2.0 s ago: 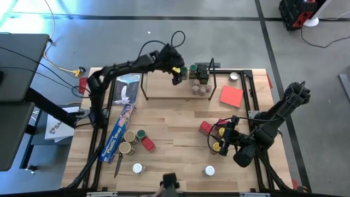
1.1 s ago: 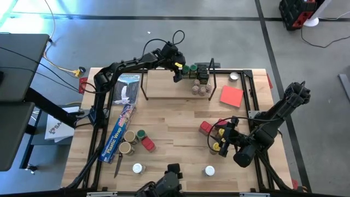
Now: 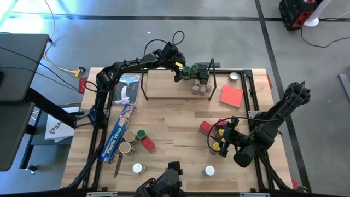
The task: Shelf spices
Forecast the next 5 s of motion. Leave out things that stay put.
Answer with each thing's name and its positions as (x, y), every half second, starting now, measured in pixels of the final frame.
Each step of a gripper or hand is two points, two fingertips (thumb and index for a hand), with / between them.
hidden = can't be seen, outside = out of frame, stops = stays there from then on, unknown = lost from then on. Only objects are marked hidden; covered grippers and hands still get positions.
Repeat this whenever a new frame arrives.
green-capped spice jar: (142, 136) (142, 136) (142, 136) (142, 136) hidden hidden hidden hidden (171, 107) (174, 99) (179, 87)
robot's left gripper: (186, 66)/(187, 73) (187, 65)/(188, 73) (181, 59)/(183, 68) (160, 92)/(161, 102) (143, 127)/(141, 137) (144, 129)/(138, 138) (146, 128)/(140, 137) (148, 127)/(145, 133) (163, 108)/(162, 115) (170, 81)/(170, 88) (172, 71)/(174, 77)

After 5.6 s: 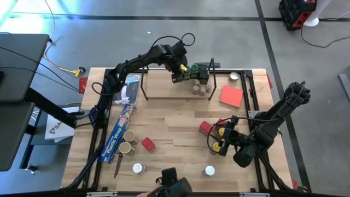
robot's left gripper: (177, 68)/(179, 75) (178, 68)/(180, 74) (179, 66)/(181, 73) (178, 67)/(181, 73) (179, 65)/(182, 73) (179, 64)/(183, 71) (172, 60)/(176, 68) (169, 74)/(172, 78) (176, 73)/(179, 76) (169, 74)/(171, 77) (156, 88)/(158, 93)

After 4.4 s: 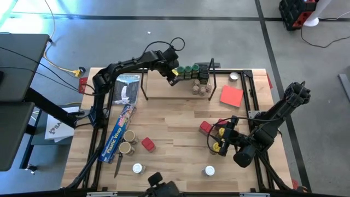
red-lidded spice container: (148, 144) (148, 144) (148, 144) (148, 144) (148, 144) (148, 144) (149, 144) (152, 142) (155, 140) (158, 138) (162, 121)
robot's left gripper: (171, 74)/(174, 78) (160, 82)/(162, 86) (140, 115)/(143, 120) (119, 134)/(123, 138) (127, 136)/(133, 145) (151, 138)/(148, 149) (149, 135)/(143, 145) (152, 137)/(147, 146) (158, 132)/(154, 142) (160, 133)/(157, 142) (168, 119)/(166, 126)

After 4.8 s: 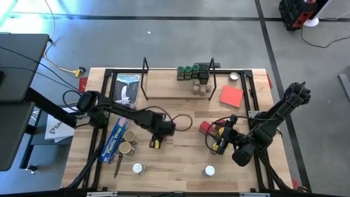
red-lidded spice container: (160, 136) (166, 97) (159, 74) (153, 72) stops
human hand: outside outside (139, 193)/(136, 181) (131, 188)/(131, 171) (130, 188)/(130, 171) (130, 188)/(129, 171) (130, 188)/(129, 170) outside outside outside outside
robot's left gripper: (163, 129)/(162, 137) (168, 89)/(168, 97) (158, 71)/(158, 78) (153, 67)/(153, 74) (151, 66)/(151, 73) (151, 66)/(150, 75) (152, 63)/(152, 72) (165, 66)/(166, 76) (163, 86)/(166, 98) (156, 110)/(162, 120) (155, 112)/(161, 122)
robot's right gripper: (207, 132)/(211, 123) (207, 132)/(211, 123) (207, 132)/(211, 122) (206, 131)/(210, 122) (206, 132)/(209, 123) (206, 132)/(209, 123) (206, 132)/(209, 123) (203, 131)/(206, 122) (195, 130)/(197, 121) (205, 133)/(208, 124) (205, 131)/(208, 122)

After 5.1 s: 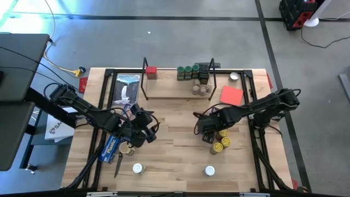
robot's left gripper: (155, 112)/(161, 122) (155, 112)/(161, 122) (153, 114)/(159, 125) (150, 112)/(156, 123) (150, 112)/(155, 123) (150, 113)/(156, 123) (150, 112)/(156, 123) (172, 100)/(174, 112) (170, 81)/(170, 91) (170, 80)/(168, 89) (168, 78)/(167, 86)
robot's right gripper: (205, 131)/(207, 123) (204, 132)/(206, 125) (190, 127)/(191, 120) (169, 98)/(170, 90) (166, 90)/(167, 83) (159, 87)/(160, 78) (166, 75)/(168, 65) (200, 85)/(201, 74) (210, 116)/(211, 105) (208, 125)/(210, 114) (208, 125)/(209, 114)

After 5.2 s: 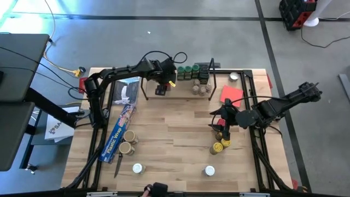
red-lidded spice container: (165, 85) (162, 84) (155, 81) (152, 79) stops
red-lidded spice container: (222, 125) (222, 125) (222, 125) (222, 125) (222, 125) (222, 125) (222, 125) (222, 125) (221, 126) (213, 126) (205, 126)
human hand: (150, 196)/(148, 189) (147, 196)/(144, 189) (139, 196)/(137, 188) (136, 196)/(134, 187) (135, 196)/(133, 186) (135, 196)/(133, 187) outside outside outside outside outside
robot's left gripper: (167, 77)/(166, 86) (164, 78)/(164, 85) (157, 76)/(156, 83) (154, 74)/(153, 81) (153, 73)/(152, 80) (154, 69)/(153, 78) (159, 74)/(161, 84) (167, 102)/(171, 112) (165, 104)/(170, 114) (165, 105)/(170, 114) (160, 109)/(165, 118)
robot's right gripper: (208, 125)/(209, 114) (208, 125)/(209, 114) (208, 125)/(210, 114) (208, 125)/(210, 114) (208, 125)/(210, 114) (208, 125)/(210, 115) (214, 117)/(217, 108) (220, 124)/(224, 116) (218, 127)/(221, 119) (215, 128)/(217, 121) (189, 130)/(190, 123)

